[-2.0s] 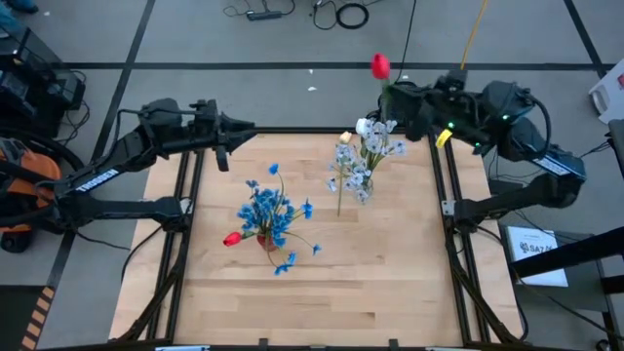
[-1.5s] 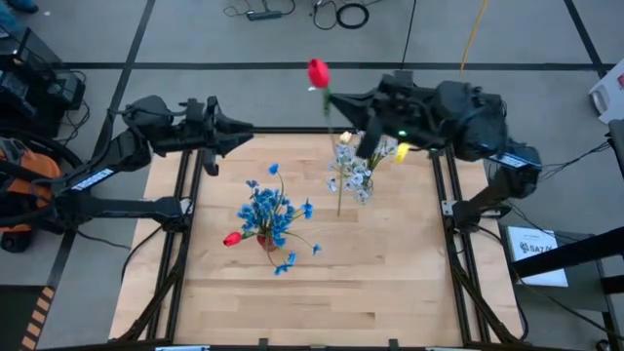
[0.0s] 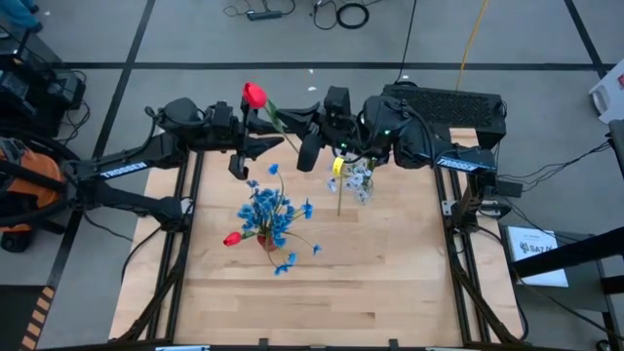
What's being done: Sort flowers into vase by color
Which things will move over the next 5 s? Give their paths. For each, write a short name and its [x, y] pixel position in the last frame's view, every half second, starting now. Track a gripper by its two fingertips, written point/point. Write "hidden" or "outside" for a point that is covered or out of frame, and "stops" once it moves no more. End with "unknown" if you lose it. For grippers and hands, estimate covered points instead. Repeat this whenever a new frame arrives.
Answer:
red tulip: [271, 115] [270, 117] [245, 106] [191, 105] [160, 138] [181, 158] [212, 161] [224, 172] [230, 182] [235, 192] [236, 202]
robot's left gripper: [284, 128]/[282, 138] [286, 130]/[285, 137] [277, 127]/[277, 128] [215, 119]/[215, 119] [184, 150]/[184, 150] [198, 166]/[198, 167] [227, 171]/[227, 172] [238, 186]/[238, 186] [232, 194]/[232, 194] [248, 200]/[248, 200] [245, 208]/[245, 208]
robot's right gripper: [279, 111]/[279, 111] [276, 115]/[276, 115] [282, 109]/[283, 108] [356, 123]/[359, 121] [368, 170]/[370, 169] [352, 245]/[352, 245] [347, 255]/[347, 255] [345, 251]/[345, 251] [344, 246]/[344, 246] stops

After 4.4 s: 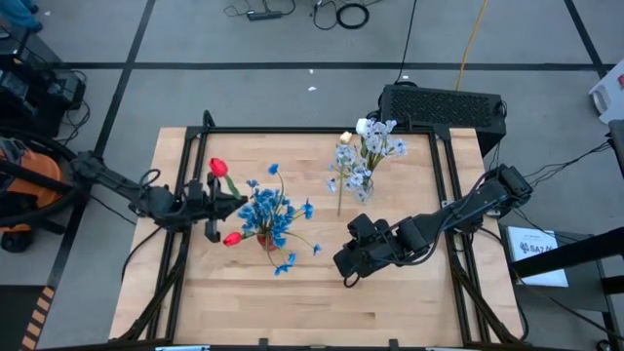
red tulip: [235, 191] [236, 200] [237, 211] [238, 213] [247, 220] [253, 222] [256, 217] [261, 218] [260, 223] [254, 229] [252, 229]
robot's left gripper: [247, 199]/[247, 199] [246, 207]/[246, 207] [249, 216]/[249, 216] [248, 213]/[248, 214] [259, 223]/[259, 223] [260, 226]/[260, 226] [261, 219]/[261, 219] [267, 223]/[268, 223] [267, 229]/[268, 232] [263, 229]/[265, 240] [252, 222]/[253, 234]

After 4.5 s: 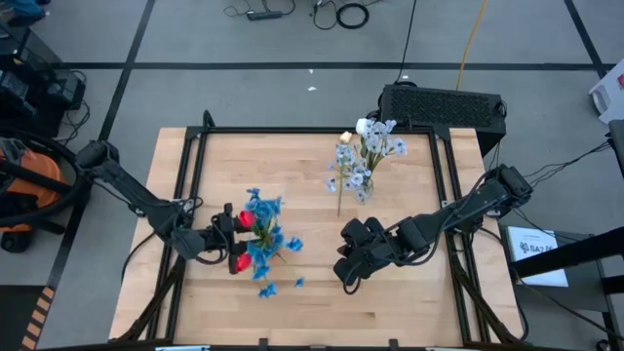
cream tulip: [342, 171] [342, 171] [342, 171] [342, 171] [342, 171] [342, 171] [342, 171] [342, 171] [328, 200] [329, 227] [334, 251]
robot's left gripper: [263, 229]/[265, 240] [252, 222]/[253, 234] [242, 214]/[243, 226] [227, 201]/[229, 213] [216, 187]/[219, 198] stops
robot's right gripper: [338, 250]/[338, 250] [338, 250]/[338, 250] [337, 242]/[337, 242] [350, 236]/[350, 236] [333, 231]/[333, 231] [335, 223]/[336, 223] [332, 213]/[340, 214] [335, 213]/[340, 213] [338, 235]/[338, 235] [367, 289]/[367, 288] [364, 284]/[371, 278]

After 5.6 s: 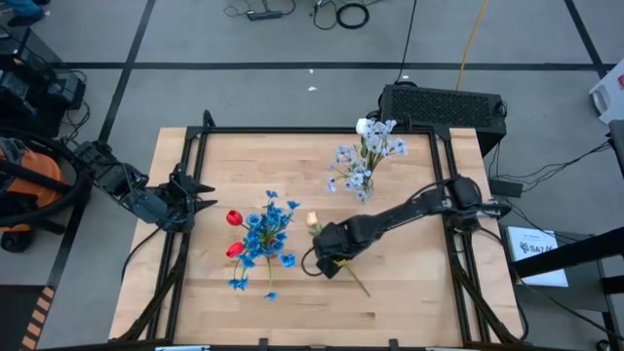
cream tulip: [335, 251] [339, 254] [373, 266] [392, 245] [400, 211] [408, 195] [410, 191] [411, 189] [411, 184] [408, 173] [406, 163]
robot's left gripper: [215, 190]/[218, 201] [215, 190]/[218, 201] [215, 190]/[217, 201] [215, 189]/[218, 200] [227, 206]/[228, 217] [247, 196]/[250, 205] [249, 191]/[251, 200] [238, 195]/[238, 204] [244, 209]/[244, 212] stops
robot's right gripper: [334, 262]/[343, 254] [340, 262]/[341, 262] [383, 288]/[383, 288] [385, 255]/[385, 255] [399, 218]/[399, 218] [406, 205]/[406, 205] [407, 203]/[407, 203] [407, 202]/[407, 202] [407, 199]/[407, 199] [408, 187]/[408, 187] [403, 173]/[403, 173]

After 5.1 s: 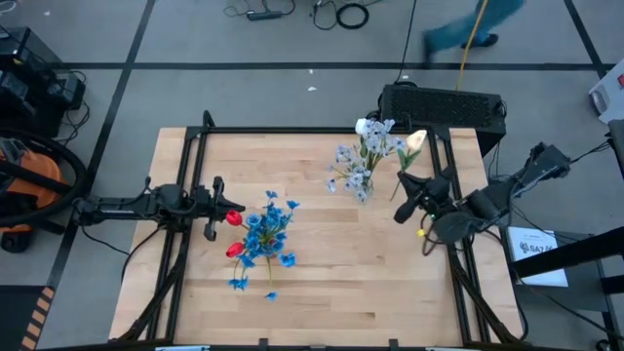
cream tulip: [406, 161] [379, 166] [392, 161] [391, 154] [377, 156] [370, 163] stops
robot's right gripper: [400, 173]/[400, 173] [371, 182]/[371, 182] [384, 170]/[384, 170] [385, 159]/[385, 159] [371, 164]/[371, 164] [368, 174]/[368, 174] [372, 178]/[373, 177] [366, 181]/[369, 174] [379, 183]/[383, 173] [382, 194]/[384, 187] [379, 205]/[379, 205]

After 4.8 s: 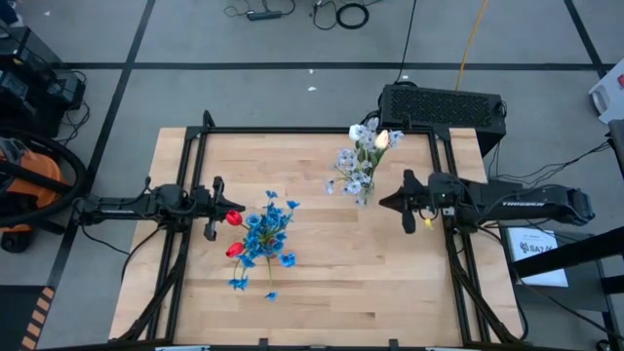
robot's right gripper: [379, 203]/[379, 202] [382, 206]/[382, 206] [383, 214]/[383, 214] [388, 213]/[388, 213] [391, 206]/[391, 206] stops

